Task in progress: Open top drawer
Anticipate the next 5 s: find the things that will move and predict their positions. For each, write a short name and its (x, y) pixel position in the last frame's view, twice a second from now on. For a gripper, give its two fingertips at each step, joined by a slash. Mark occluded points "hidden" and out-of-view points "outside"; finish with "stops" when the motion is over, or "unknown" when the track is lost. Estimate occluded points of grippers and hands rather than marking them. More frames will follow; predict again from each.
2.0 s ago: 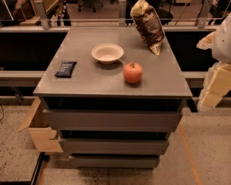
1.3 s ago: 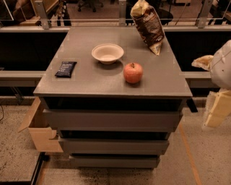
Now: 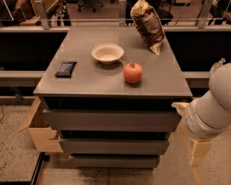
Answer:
gray drawer: (113, 118) (113, 118) (113, 118) (113, 118) (113, 118) (113, 118) (113, 118) (113, 118) (112, 120) (112, 123) (111, 126)
robot gripper: (173, 105)/(193, 165) (168, 111)/(189, 167) (162, 113)/(182, 166) (155, 112)/(172, 162) (149, 110)/(162, 159) (146, 108)/(156, 153) (144, 105)/(152, 148) (143, 105)/(149, 143) (143, 110)/(147, 137) (146, 118)/(148, 136) (152, 126)/(154, 142)

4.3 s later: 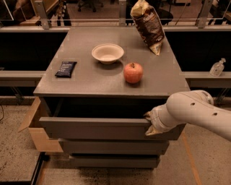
gray drawer: (112, 122) (111, 125) (110, 129) (110, 131) (109, 132) (109, 133) stops
robot gripper: (144, 116)/(146, 134) (150, 124)/(152, 140) (155, 132)/(158, 146) (159, 137)/(162, 150) (160, 140)/(163, 153) (161, 142)/(164, 155) stops

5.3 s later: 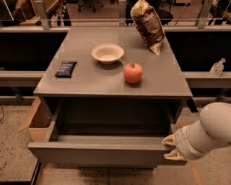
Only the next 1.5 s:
robot gripper: (162, 143)/(164, 156) (162, 139)/(169, 163) (162, 127)/(184, 183) (166, 123)/(188, 179)

